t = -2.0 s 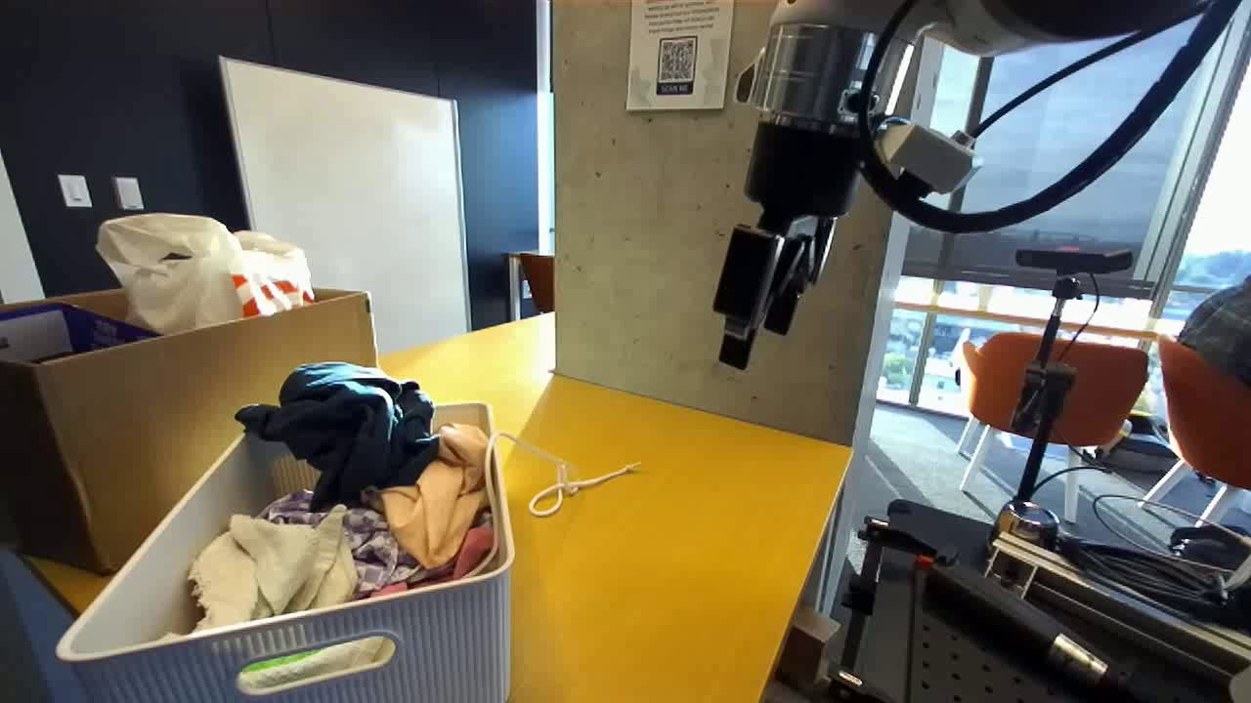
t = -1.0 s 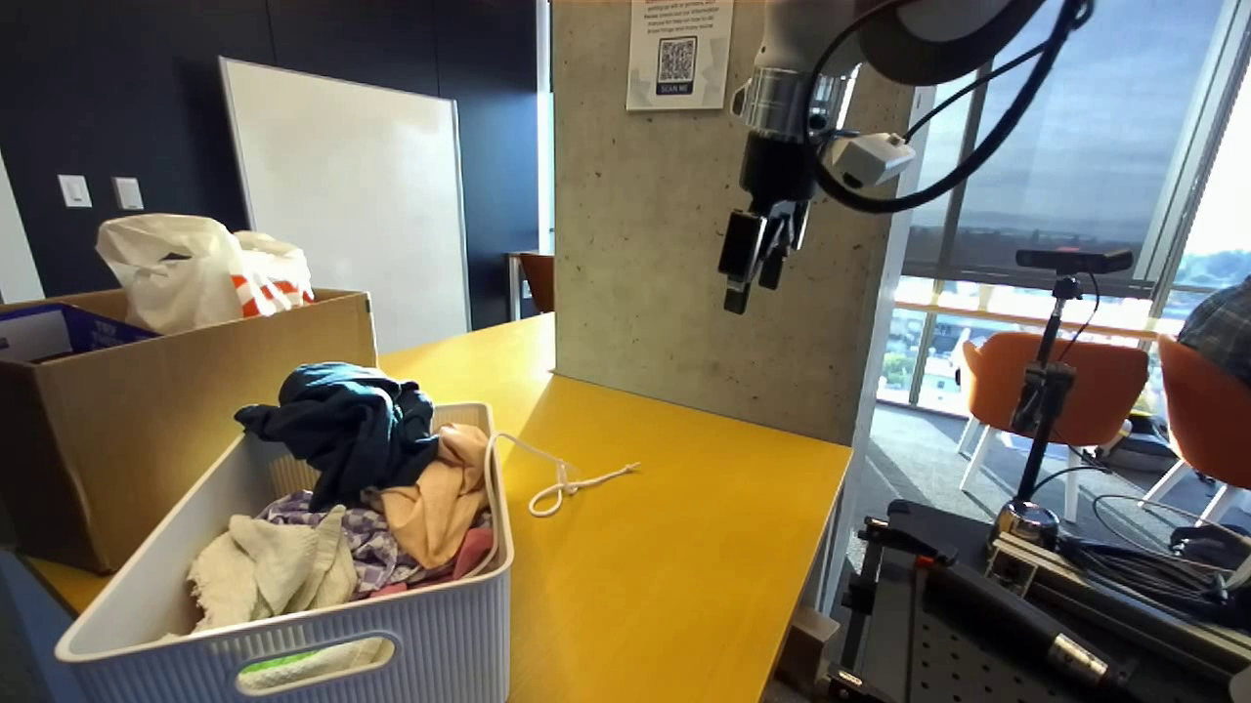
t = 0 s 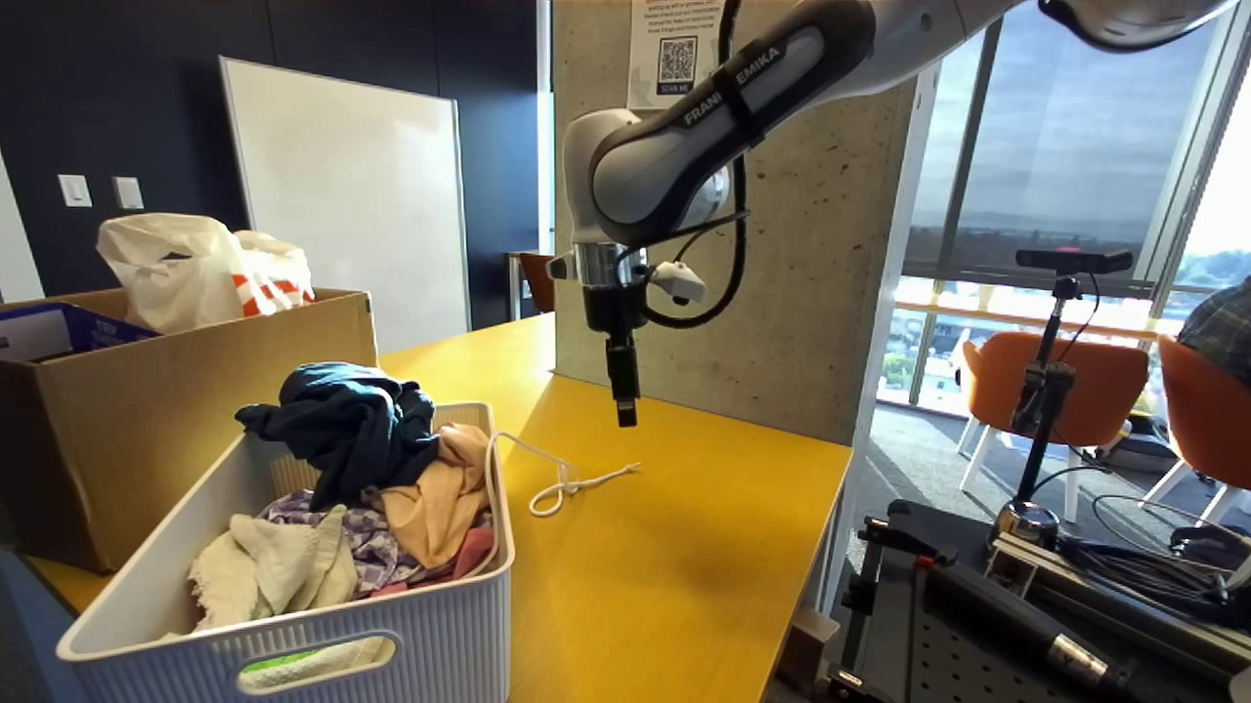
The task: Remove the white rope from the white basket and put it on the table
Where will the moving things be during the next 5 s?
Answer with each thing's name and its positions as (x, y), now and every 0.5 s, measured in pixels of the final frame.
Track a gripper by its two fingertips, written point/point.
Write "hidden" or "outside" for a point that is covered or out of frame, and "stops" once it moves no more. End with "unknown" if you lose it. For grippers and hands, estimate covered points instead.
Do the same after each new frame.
gripper: (626, 396)/(629, 423) (609, 386)/(624, 414) (602, 386)/(617, 414) (596, 401)/(611, 430) (565, 418)/(581, 449) (557, 418)/(577, 449) (555, 414)/(576, 443) (536, 408)/(558, 440) (497, 427)/(520, 466) (517, 402)/(536, 447) (536, 409)/(557, 458)

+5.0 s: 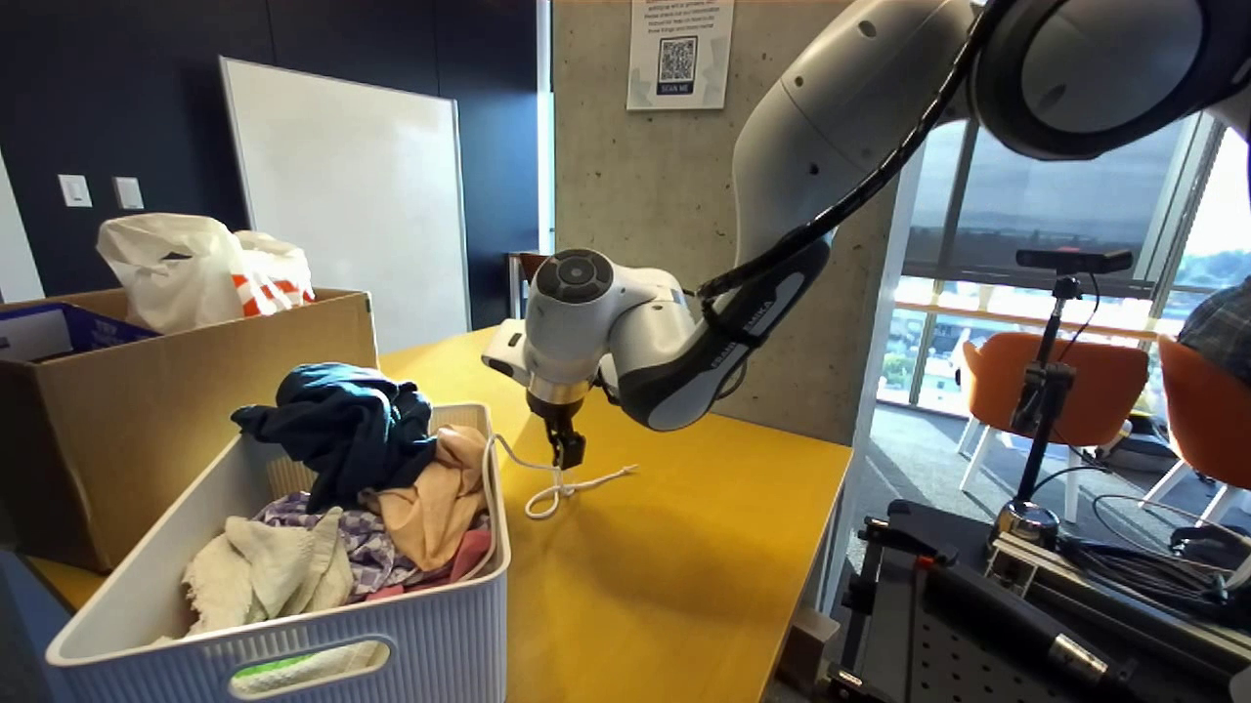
white rope: (538, 486) (538, 486) (538, 486) (538, 487) (538, 487) (538, 488) (529, 474) (521, 458) (522, 389) (574, 325) (652, 283)
gripper: (536, 409)/(557, 458) (553, 416)/(577, 466) (542, 423)/(569, 472) (522, 438)/(551, 486) (510, 447)/(535, 485) (505, 468)/(513, 480) (504, 464)/(504, 465) (515, 374)/(515, 374) (541, 254)/(541, 255) (618, 183)/(618, 183) (718, 130)/(718, 131)

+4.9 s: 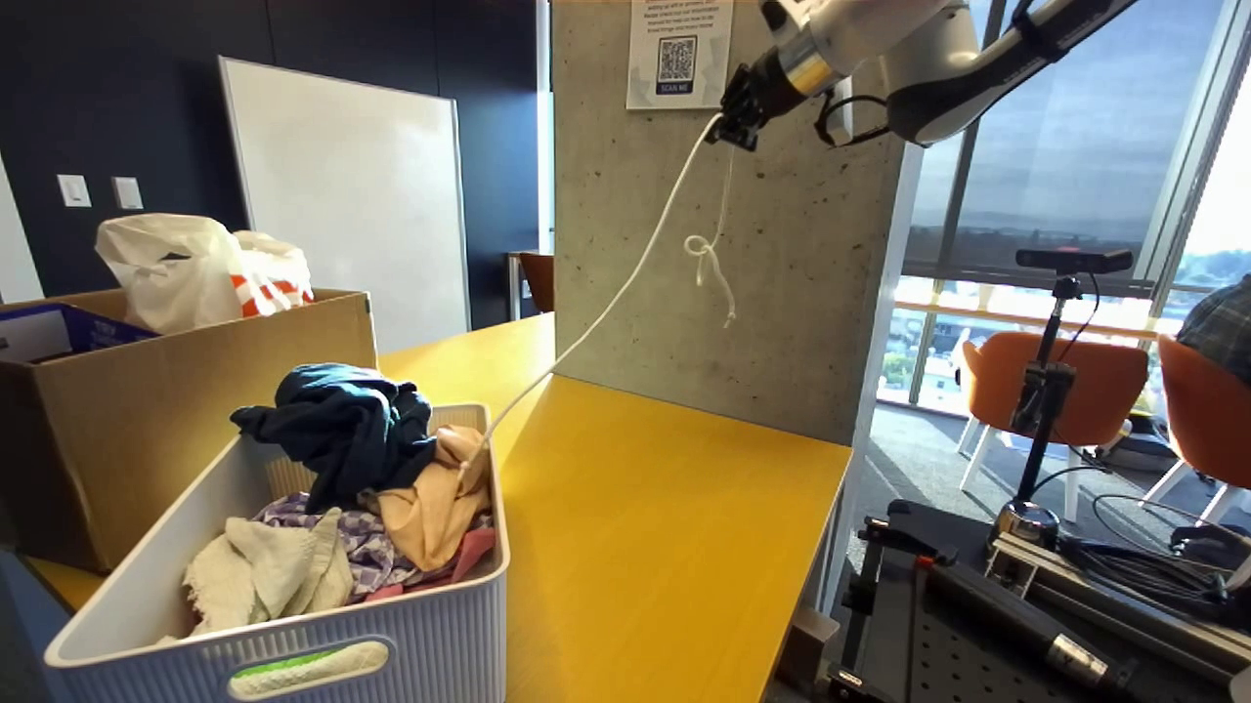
white rope: (645, 279) (698, 307) (751, 334) (718, 384) (686, 435) (662, 467) (654, 465) (645, 466) stops
gripper: (705, 138)/(705, 138) (769, 121)/(769, 121) (721, 213)/(721, 213) (651, 304)/(651, 304) (657, 367)/(657, 367) (649, 410)/(649, 410) (628, 390)/(629, 391) (609, 374)/(613, 386) (608, 367)/(620, 394) (588, 386)/(596, 414) (590, 400)/(591, 428)

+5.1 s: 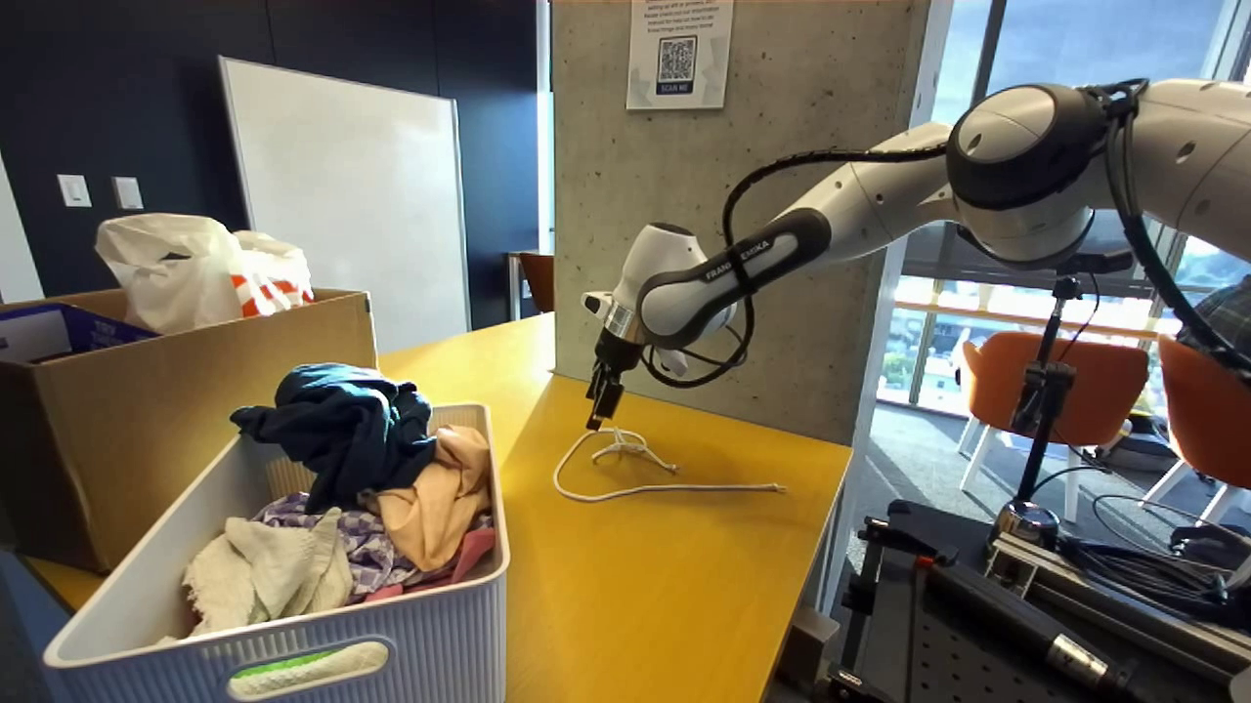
gripper: (591, 400)/(592, 428) (597, 401)/(596, 430) (649, 405)/(649, 431) (671, 414)/(667, 437) (690, 428)/(684, 448) (682, 432)/(673, 451) (668, 442)/(658, 461) (661, 455)/(652, 473) (660, 459)/(656, 466) (660, 461)/(659, 462) (677, 430)/(677, 431)

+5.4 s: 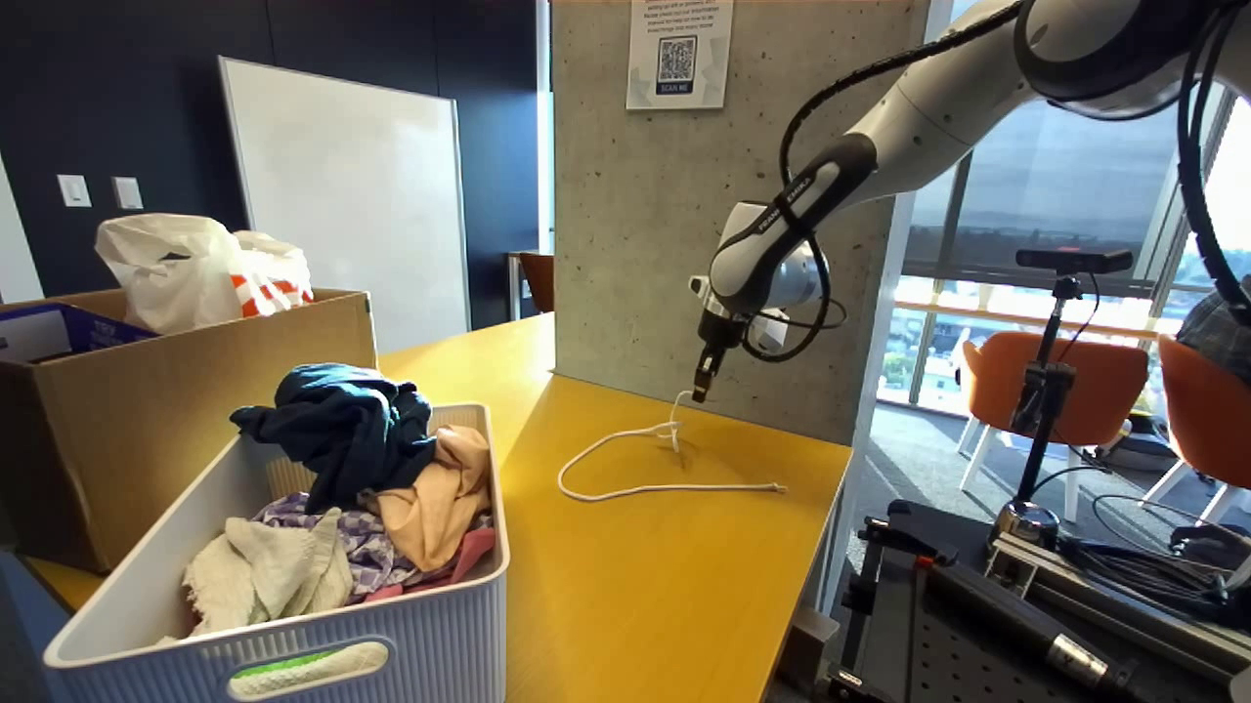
white rope: (655, 455) (661, 451) (666, 443) (676, 424) (687, 416) (693, 432) (696, 437) (687, 470) (674, 493) (667, 496) (661, 494)
gripper: (697, 401)/(697, 401) (714, 376)/(713, 377) (729, 380)/(729, 381) (723, 322)/(723, 323) (734, 314)/(734, 315) (755, 345)/(755, 347) (750, 345)/(751, 347) (728, 408)/(729, 410) (691, 463)/(693, 465) (665, 472)/(666, 474) (640, 473)/(644, 477)

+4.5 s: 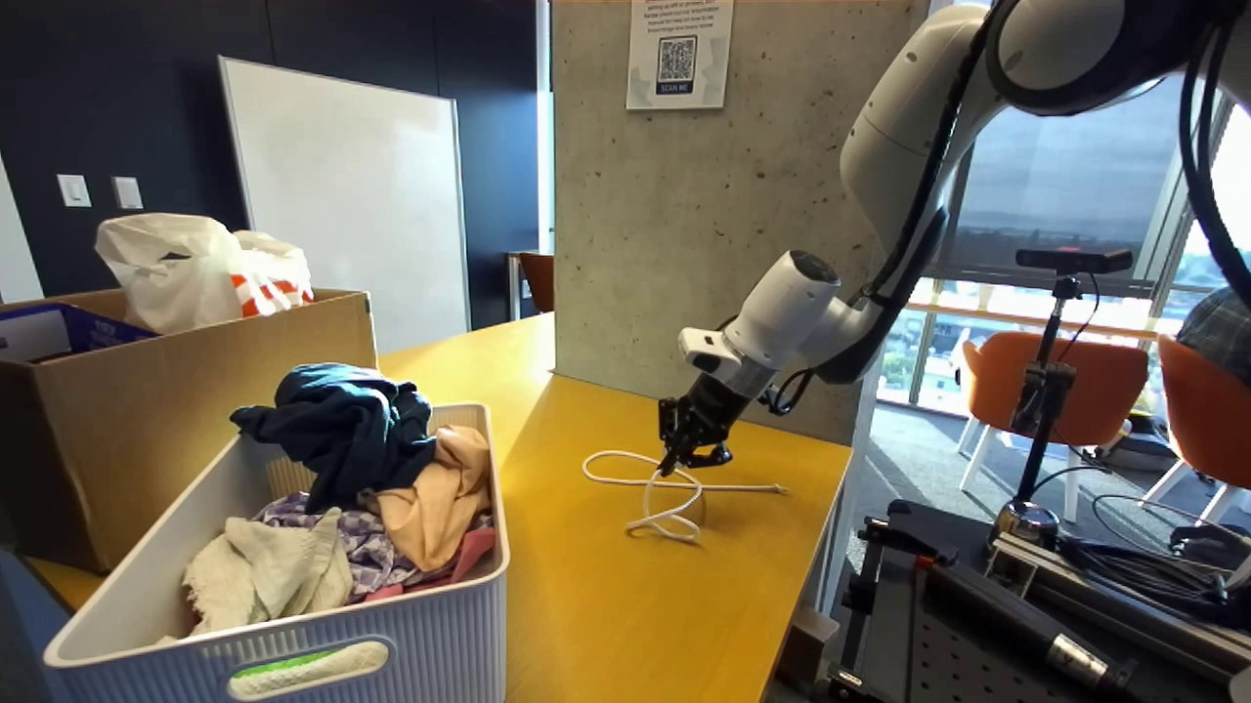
gripper: (663, 472)/(664, 474) (638, 472)/(643, 478) (621, 456)/(644, 487) (632, 441)/(660, 489) (662, 446)/(681, 494) (716, 478)/(728, 524) (729, 487)/(731, 527) (686, 513)/(683, 551) (678, 509)/(669, 540) (671, 520)/(656, 547) (667, 513)/(649, 535)

